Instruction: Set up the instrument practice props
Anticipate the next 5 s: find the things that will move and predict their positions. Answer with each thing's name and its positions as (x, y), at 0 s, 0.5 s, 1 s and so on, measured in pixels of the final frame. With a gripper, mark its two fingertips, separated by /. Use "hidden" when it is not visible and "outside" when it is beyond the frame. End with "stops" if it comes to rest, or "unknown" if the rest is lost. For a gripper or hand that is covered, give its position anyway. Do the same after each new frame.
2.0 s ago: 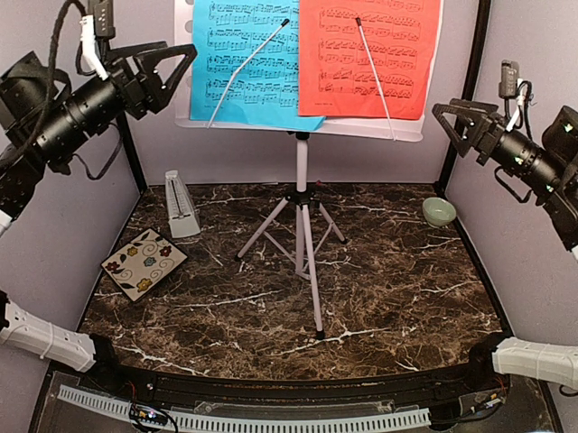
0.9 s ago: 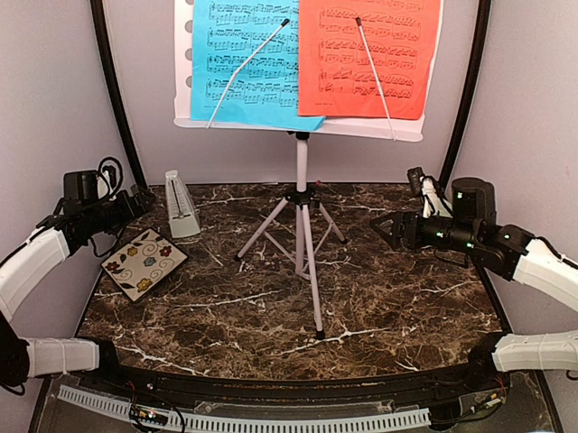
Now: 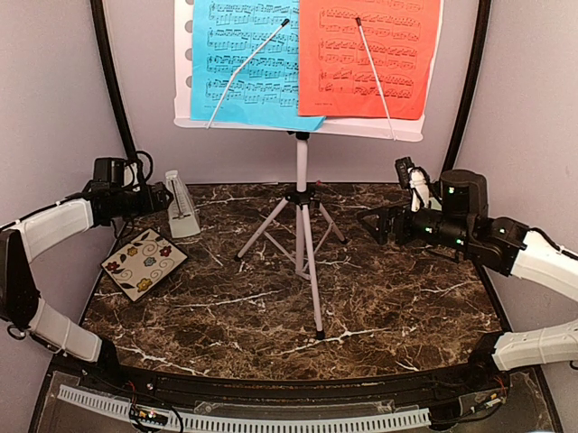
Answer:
white metronome: (182, 207) (182, 207) (182, 207) (193, 209) (207, 216) (217, 224) (224, 232) (227, 245) (231, 266) (255, 285) (259, 282)
clear metronome cover: (178, 198) (178, 198) (178, 198) (188, 199) (201, 206) (210, 214) (216, 222) (219, 236) (221, 258) (247, 275) (251, 274)
robot's left gripper: (146, 206)/(173, 198) (159, 184)/(188, 177) (167, 195)/(188, 191) (179, 193)/(200, 191) (192, 196)/(214, 196) (200, 201)/(222, 202) (210, 212)/(234, 216) (208, 221)/(232, 225) (215, 249)/(238, 258) (241, 260)/(263, 271) (244, 257)/(272, 271)
robot's right gripper: (358, 216)/(388, 208) (360, 218)/(389, 208) (358, 218)/(387, 208) (351, 213)/(381, 203) (349, 210)/(379, 200) (349, 209)/(379, 198) (349, 210)/(376, 196) (348, 211)/(374, 197) (338, 230)/(358, 210) (328, 249)/(347, 227) (324, 253)/(345, 230)

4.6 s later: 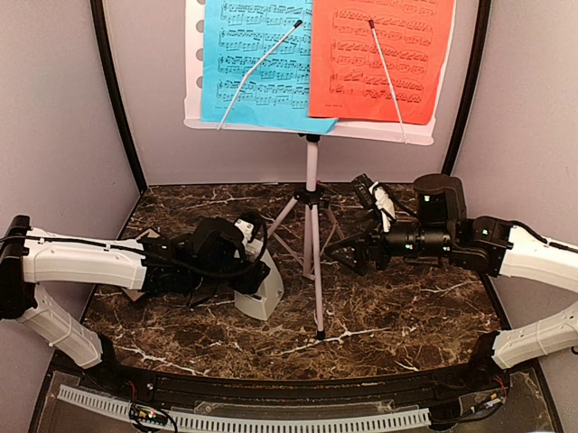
white metronome: (258, 283) (259, 282) (259, 281) (259, 281) (258, 281) (257, 281) (261, 281) (263, 285) (257, 291) (256, 294) (256, 296)
clear metronome cover: (250, 274) (251, 274) (252, 273) hidden hidden hidden hidden hidden (257, 285) stops
robot's left gripper: (244, 260)/(267, 270) (241, 253)/(275, 270) (217, 244)/(248, 256) (198, 247)/(230, 252) (176, 240)/(209, 240) (164, 236)/(198, 234) (163, 235)/(196, 234) (170, 237)/(203, 240) (199, 289)/(220, 302) (210, 299)/(230, 321) (221, 306)/(241, 331)
robot's right gripper: (326, 252)/(345, 229) (324, 253)/(344, 231) (308, 265)/(330, 235) (244, 270)/(284, 245) (226, 251)/(274, 250) (235, 254)/(281, 259) (246, 254)/(275, 258) (250, 269)/(276, 262) (243, 279)/(263, 264) (245, 284)/(261, 268) (244, 285)/(260, 269)

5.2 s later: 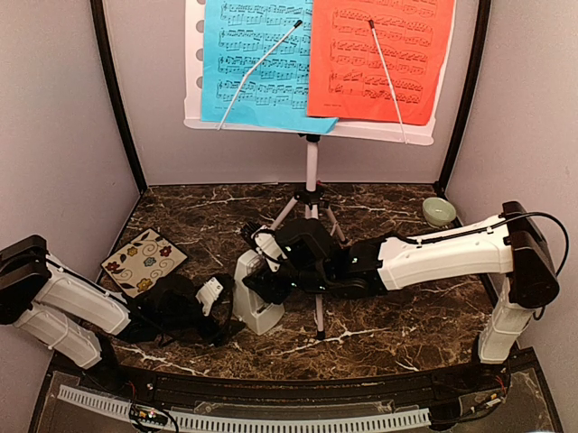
white metronome: (256, 296) (256, 296) (248, 296) (248, 295) (248, 292) (247, 288) (247, 288) (247, 288) (247, 288) (246, 288) (236, 287)
clear metronome cover: (259, 288) (258, 288) (252, 288) (252, 288) (249, 285) (245, 283) (244, 282) (244, 282) (244, 282) (244, 282) (230, 281)
robot's left gripper: (223, 300)/(244, 325) (225, 302)/(239, 319) (214, 294)/(234, 314) (210, 291)/(230, 305) (211, 297)/(232, 306) (208, 279)/(230, 285) (198, 266)/(224, 273) (211, 271)/(239, 286) (220, 269)/(257, 277) (222, 271)/(259, 275) (223, 269)/(251, 272)
robot's right gripper: (245, 283)/(261, 267) (244, 282)/(260, 267) (231, 290)/(256, 269) (242, 302)/(270, 279) (245, 318)/(271, 296) (236, 332)/(260, 311) (245, 329)/(269, 307) (260, 310)/(285, 290) (266, 300)/(291, 281) stops

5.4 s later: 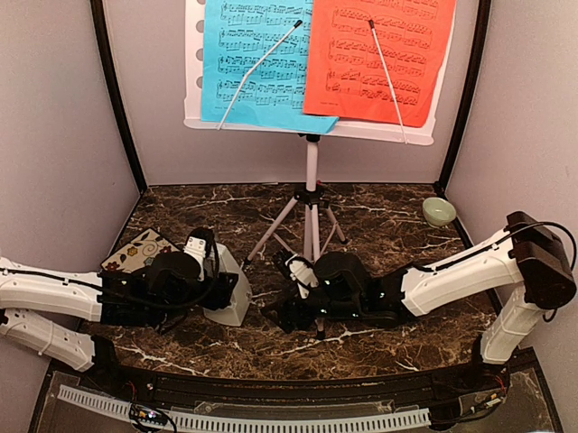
white metronome: (227, 288) (234, 284) (232, 277) (232, 275) (231, 274) (230, 274) (225, 266) (224, 263) (229, 270) (246, 302) (252, 310)
clear metronome cover: (217, 281) (218, 276) (214, 270) (214, 268) (214, 267) (213, 268) (209, 259) (207, 258) (212, 265) (231, 298) (237, 305)
robot's left gripper: (209, 268)/(236, 276) (218, 260)/(242, 274) (214, 254)/(238, 267) (213, 253)/(238, 265) (215, 254)/(239, 267) (216, 254)/(240, 269) (207, 244)/(232, 256) (206, 242)/(231, 256) (211, 243)/(235, 259) (235, 276)/(254, 295) (240, 280)/(261, 306)
robot's right gripper: (263, 310)/(284, 291) (261, 298)/(276, 282) (257, 297)/(270, 283) (263, 284)/(266, 281) (257, 290)/(266, 281) (259, 290)/(260, 290) (254, 276)/(255, 276) (255, 272)/(255, 272) (256, 273)/(259, 274) (262, 274)/(282, 269) (248, 263)/(270, 255)

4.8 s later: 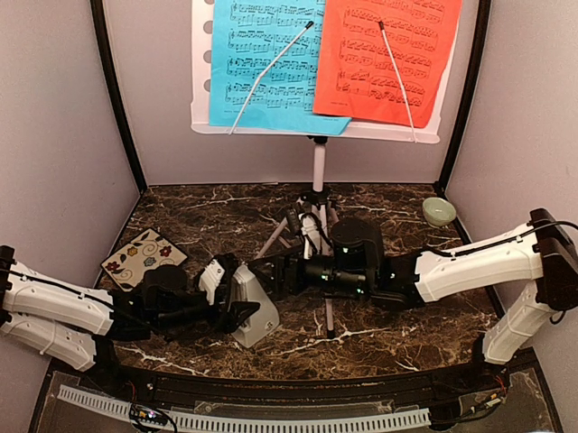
white metronome: (252, 309) (252, 310) (249, 311) (245, 313) (242, 313) (241, 313) (245, 311) stops
robot's left gripper: (240, 284)/(258, 304) (232, 262)/(251, 286) (230, 269)/(244, 287) (230, 274)/(242, 289) (225, 278)/(235, 294) (219, 280)/(229, 296) (229, 276)/(240, 292) (229, 276)/(239, 291) (226, 266)/(239, 285) (229, 269)/(239, 282) (223, 272)/(232, 286)
robot's right gripper: (250, 265)/(272, 256) (244, 272)/(266, 264) (244, 273)/(265, 265) (243, 273)/(263, 266) (241, 277)/(260, 268) (236, 279)/(256, 269) (235, 283)/(257, 271) (240, 274)/(258, 266) (241, 272)/(258, 263) (240, 273)/(257, 264) (236, 277)/(250, 269)

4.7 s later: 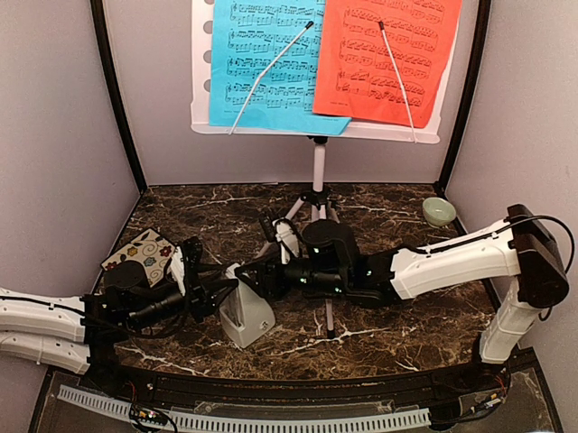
clear metronome cover: (232, 304) (227, 305) (219, 298) (195, 281) (194, 285) (202, 283) stops
robot's left gripper: (227, 269)/(237, 282) (222, 273)/(231, 286) (212, 270)/(220, 284) (182, 238)/(196, 242) (194, 259)/(207, 262) (203, 255)/(222, 260) (196, 269)/(214, 276) (206, 281)/(224, 290) (209, 274)/(226, 285) (205, 266)/(219, 278) (208, 274)/(223, 285)

